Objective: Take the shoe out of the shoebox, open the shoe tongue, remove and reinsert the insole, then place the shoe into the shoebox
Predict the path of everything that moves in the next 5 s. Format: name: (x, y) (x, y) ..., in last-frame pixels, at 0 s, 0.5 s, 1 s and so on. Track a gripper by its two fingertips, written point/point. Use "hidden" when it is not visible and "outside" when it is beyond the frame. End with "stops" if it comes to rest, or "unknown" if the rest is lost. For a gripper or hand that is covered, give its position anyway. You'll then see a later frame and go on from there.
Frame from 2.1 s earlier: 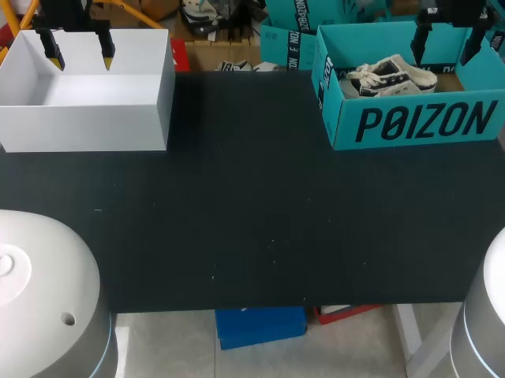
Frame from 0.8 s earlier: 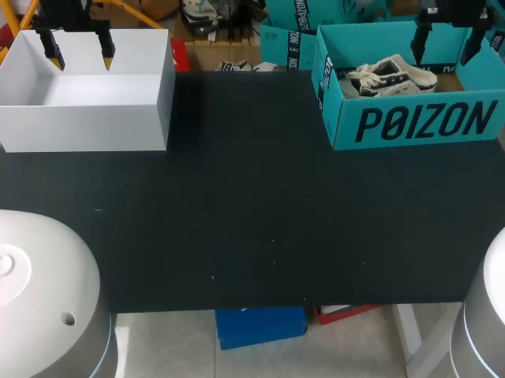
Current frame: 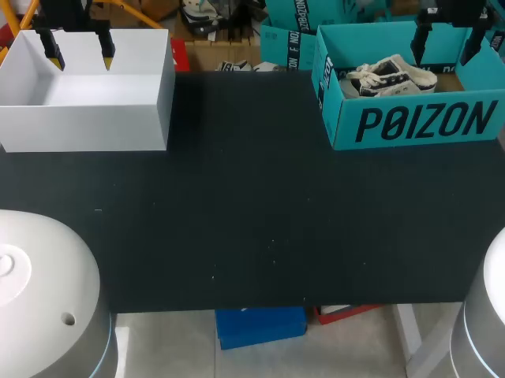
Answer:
robot's right gripper: (418, 61)/(458, 60) (418, 61)/(458, 60) (418, 61)/(458, 60) (420, 63)/(458, 56) (414, 56)/(439, 38) (413, 53)/(420, 31) (419, 54)/(408, 29) (427, 61)/(413, 36) (417, 70)/(405, 46) (411, 81)/(403, 64) (407, 90)/(401, 78)

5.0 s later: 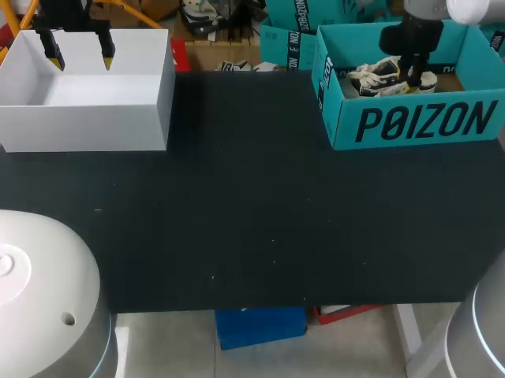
black and white canvas sneaker: (398, 109) (398, 109) (398, 109) (398, 109) (402, 98) (407, 87) (413, 69) (420, 48) (416, 37) (376, 59) (326, 95)
robot's right gripper: (407, 90)/(401, 78) (404, 93)/(400, 85) (402, 102)/(398, 94) (400, 102)/(400, 102) (404, 93)/(403, 92) (408, 78)/(408, 77) (415, 55)/(414, 54) (422, 33)/(422, 33) (422, 9)/(422, 8) (382, 36)/(381, 35) (330, 77)/(330, 76)

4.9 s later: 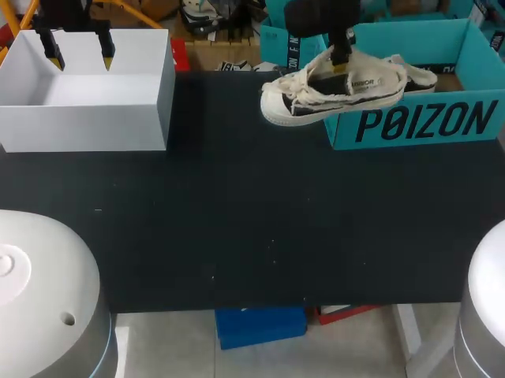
black and white canvas sneaker: (333, 88) (296, 121) (277, 163) (272, 174) (267, 185) (264, 192) stops
robot's right gripper: (339, 69)/(338, 68) (301, 103)/(301, 102) (283, 148)/(283, 147) (274, 172)/(274, 171) (272, 178)/(271, 178) (272, 181)/(272, 180) (281, 175)/(279, 158) (307, 158)/(303, 129) (313, 160)/(308, 130) (312, 160)/(308, 130) (296, 180)/(291, 147)

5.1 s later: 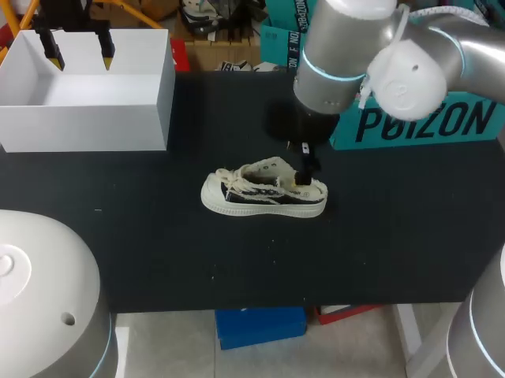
robot's left gripper: (65, 65)/(106, 65) (65, 65)/(106, 65) (65, 65)/(106, 65) (65, 65)/(106, 65) (65, 65)/(106, 65) (65, 65)/(106, 65) (70, 66)/(112, 66) (124, 93)/(169, 96) (184, 130)/(227, 140) (227, 155)/(267, 166) (253, 170)/(290, 180)
robot's right gripper: (296, 184)/(292, 151) (309, 192)/(309, 158) (316, 193)/(314, 163) (313, 208)/(311, 177) (309, 213)/(309, 184) (306, 215)/(304, 189) stops

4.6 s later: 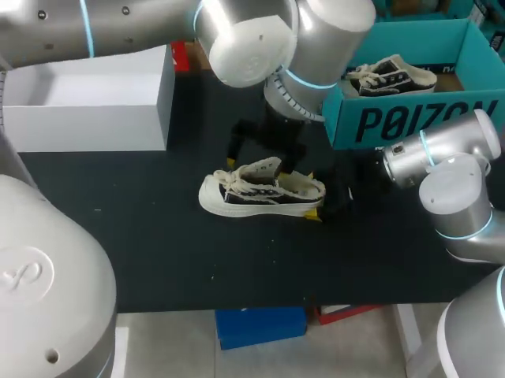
robot's left gripper: (234, 159)/(273, 169) (257, 172)/(293, 182) (260, 174)/(292, 185) (268, 176)/(283, 181) (276, 169)/(277, 169) (270, 151)/(270, 152) (246, 146)/(246, 146) (227, 151)/(227, 151) (214, 160)/(214, 160) (211, 166)/(212, 166) (202, 150)/(224, 156)

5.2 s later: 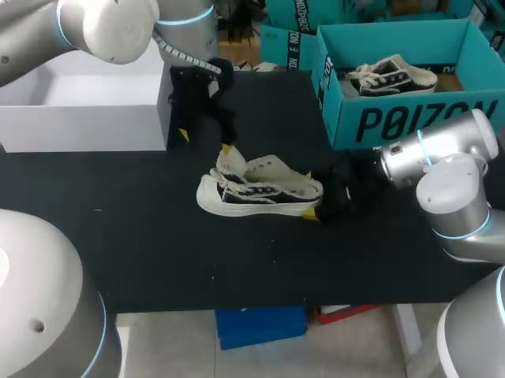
robot's left gripper: (199, 138)/(230, 148) (203, 131)/(222, 148) (236, 137)/(237, 159) (248, 143)/(246, 153) (248, 148)/(248, 148) (248, 142)/(248, 142) (255, 143)/(255, 143) (255, 143)/(255, 143) (263, 155)/(263, 155) (266, 175)/(266, 175) (265, 196)/(265, 196)

